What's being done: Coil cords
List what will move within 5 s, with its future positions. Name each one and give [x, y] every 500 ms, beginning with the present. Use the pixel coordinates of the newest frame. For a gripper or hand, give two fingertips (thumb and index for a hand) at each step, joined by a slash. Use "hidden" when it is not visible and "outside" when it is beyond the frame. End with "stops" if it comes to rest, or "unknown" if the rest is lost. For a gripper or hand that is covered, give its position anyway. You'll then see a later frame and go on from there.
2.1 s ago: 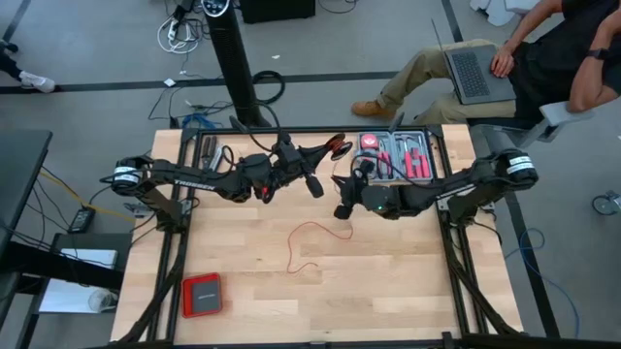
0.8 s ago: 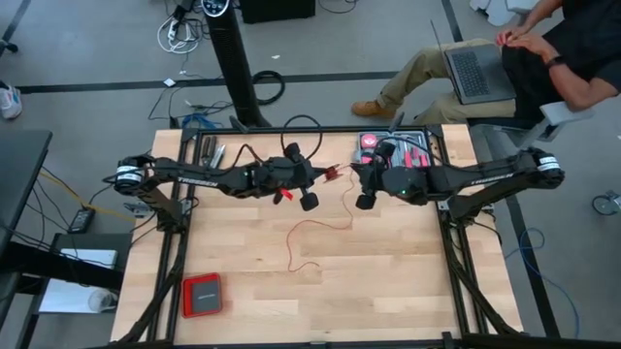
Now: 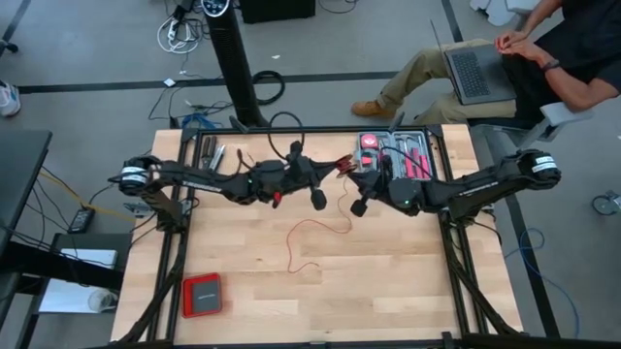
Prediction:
spool of red wire: [345, 165] [345, 160] [347, 161] [332, 180] [334, 191] [345, 193] [348, 191] [348, 188] [346, 182] [339, 172] [326, 170]
laptop with red lid: [475, 70] [475, 70] [475, 70] [475, 70] [475, 70] [475, 70] [473, 68] [472, 67] [461, 64] [450, 59] [435, 22]
hand on the left: [504, 43]/[496, 47] [504, 43]/[496, 48] [504, 43]/[496, 48] [505, 44]/[497, 48] [505, 44]/[497, 48] [505, 44]/[497, 48] [482, 41]/[473, 45] [453, 37]/[444, 40] [438, 42]/[430, 45] [430, 45]/[422, 45] outside
hand on the right: [510, 44]/[500, 51] [510, 44]/[500, 52] [510, 44]/[500, 51] [510, 45]/[501, 51] [510, 46]/[501, 52] [510, 46]/[501, 52] [497, 58]/[492, 68] [480, 74]/[480, 87] [468, 82]/[472, 96] [461, 79]/[468, 89] [450, 37]/[456, 48]
robot's left gripper: [336, 164]/[336, 164] [337, 158]/[337, 158] [339, 159]/[339, 159] [322, 177]/[322, 177] [325, 188]/[325, 188] [334, 188]/[334, 188] [343, 187]/[343, 187] [341, 180]/[341, 182] [333, 184]/[333, 192] stops
robot's right gripper: [347, 173]/[347, 173] [334, 184]/[335, 181] [346, 189]/[348, 183] [360, 182]/[362, 175] [345, 187]/[346, 179] [342, 184]/[343, 177] [343, 187]/[343, 185] [343, 182]/[343, 182] [346, 172]/[346, 172] [341, 162]/[341, 162] [326, 160]/[326, 160]

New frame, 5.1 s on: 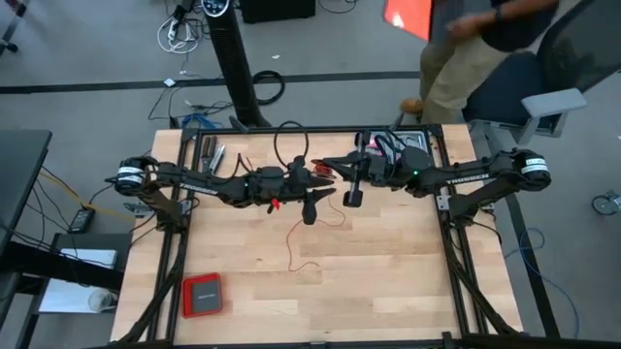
spool of red wire: [323, 170] [325, 173] [326, 169] [325, 172] [331, 178] [340, 183] [339, 179] [337, 177] [336, 179] stops
robot's left gripper: [333, 183]/[335, 189] [332, 185]/[332, 185] [334, 188]/[335, 193] [334, 182]/[335, 186] [327, 182]/[327, 182] [318, 180]/[318, 180] [318, 183]/[318, 183] [325, 198]/[325, 198] [340, 203]/[341, 209] [343, 193]/[345, 201] [345, 197]/[345, 197]
robot's right gripper: [324, 160]/[324, 160] [326, 162]/[326, 162] [326, 161]/[326, 161] [326, 162]/[326, 162] [328, 168]/[328, 168] [336, 174]/[336, 174] [332, 174]/[332, 173] [333, 168]/[333, 168] [332, 174]/[332, 174] stops

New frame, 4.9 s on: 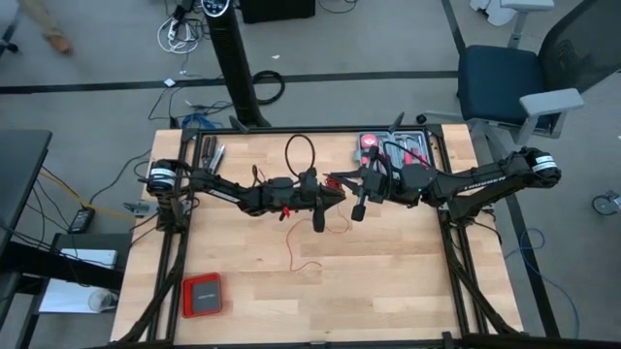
spool of red wire: [334, 182] [340, 188] [346, 191] [343, 185] [330, 172] [325, 166] stops
thin red wire: [312, 229] [312, 230] [310, 228] [308, 224] [307, 222] stops
robot's left gripper: [344, 194]/[345, 197] [341, 196]/[341, 196] [326, 192]/[326, 192] [324, 187]/[324, 187] [326, 182]/[326, 182] [327, 180]/[327, 181] [329, 178]/[329, 178] [326, 179]/[327, 182] [326, 190]/[326, 193] [325, 194]/[325, 195] [326, 175]/[326, 175]
robot's right gripper: [331, 175]/[331, 175] [333, 180]/[333, 180] [344, 185]/[345, 185] [336, 178]/[336, 178] [326, 163]/[326, 162] [323, 158]/[323, 158] [322, 153]/[322, 153] [322, 153]/[322, 153] [327, 150]/[327, 150] stops

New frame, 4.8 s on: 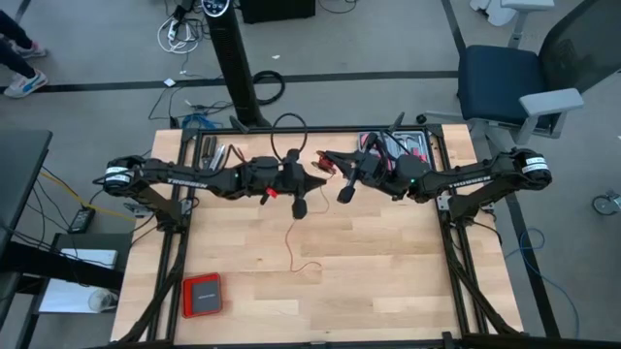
spool of red wire: [326, 162] [326, 163] [326, 158] [325, 161] [331, 171] [337, 181] [343, 191] [341, 191] [341, 193] [341, 201] [348, 202]
thin red wire: [305, 218] [305, 219] [307, 219] [307, 218] [307, 221] [308, 223] [309, 226] [310, 225] [313, 226] stops
robot's left gripper: [325, 182]/[325, 182] [330, 170]/[330, 170] [334, 175]/[334, 175] [333, 164]/[333, 164] [329, 159]/[329, 159] [325, 186]/[325, 186] [324, 196]/[324, 196] [326, 190]/[326, 192] [328, 194]/[328, 198] [317, 188]/[317, 192] [321, 198]/[321, 203]
robot's right gripper: [326, 153]/[326, 153] [326, 155]/[326, 155] [328, 149]/[328, 149] [326, 153]/[326, 153] [324, 162]/[324, 162] [330, 175]/[330, 175] [336, 185]/[336, 185] [333, 186]/[333, 186] [333, 188]/[333, 188] [336, 197]/[336, 197] [348, 195]/[348, 195]

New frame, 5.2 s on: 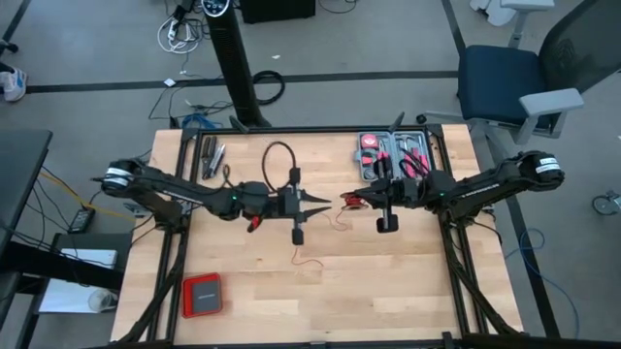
spool of red wire: [354, 201] [358, 200] [359, 194] [360, 188] [362, 183] [362, 184] [361, 185] [359, 187] [355, 191] [351, 196] [341, 187]
robot's left gripper: [330, 201]/[330, 206] [337, 201]/[338, 206] [343, 209]/[343, 213] [343, 211]/[343, 216] [349, 210]/[350, 215] [348, 208]/[349, 212] [349, 205]/[349, 209] [350, 209]/[350, 213] [348, 207]/[348, 207] [328, 196]/[328, 196] [331, 194]/[331, 194]
robot's right gripper: [356, 192]/[356, 192] [362, 190]/[362, 190] [364, 183]/[364, 183] [365, 179]/[365, 179] [367, 174]/[367, 174] [367, 175]/[367, 174] [365, 176]/[365, 175] [365, 176]/[365, 176] [365, 177]/[365, 177] [354, 188]/[354, 188] [340, 179]/[340, 179]

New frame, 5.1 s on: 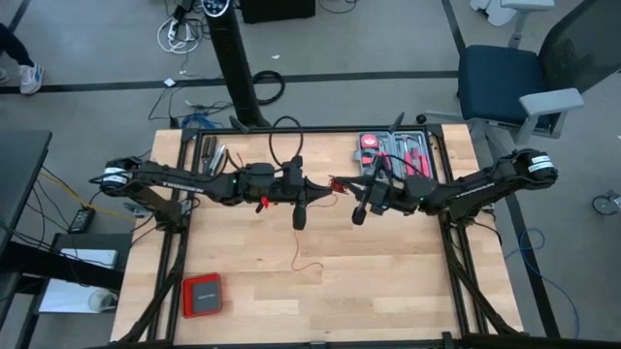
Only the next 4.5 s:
spool of red wire: [339, 185] [326, 175] [324, 170] [325, 166] [328, 164] [331, 164] [334, 165] [338, 168] [341, 165] [340, 155]
thin red wire: [310, 223] [309, 221] [308, 219] [307, 218] [306, 217] [305, 216] [305, 215] [308, 214] [313, 213] [321, 209]
robot's left gripper: [331, 192]/[331, 192] [331, 191]/[331, 191] [329, 182]/[329, 182] [331, 179]/[333, 184] [329, 186]/[330, 191] [328, 190]/[328, 195] [324, 186]/[324, 186] [316, 185]/[316, 185] [324, 185]/[324, 185] [331, 178]/[331, 178]
robot's right gripper: [337, 179]/[337, 179] [326, 169]/[326, 169] [325, 165]/[325, 165] [328, 159]/[328, 159] [334, 155]/[334, 155] [334, 154]/[334, 154] [340, 155]/[340, 155] [334, 169]/[334, 169] [340, 159]/[340, 159] [340, 146]/[340, 146]

